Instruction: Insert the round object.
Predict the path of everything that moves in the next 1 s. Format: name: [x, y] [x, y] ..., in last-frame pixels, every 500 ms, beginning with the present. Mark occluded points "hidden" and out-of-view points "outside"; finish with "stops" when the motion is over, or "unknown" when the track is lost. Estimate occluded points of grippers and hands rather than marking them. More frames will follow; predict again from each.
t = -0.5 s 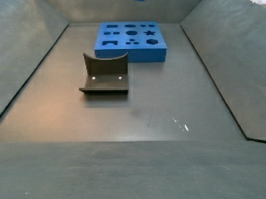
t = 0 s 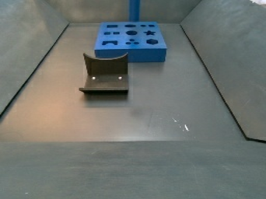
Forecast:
blue cylindrical peg: [134, 9] [133, 15] [131, 19]

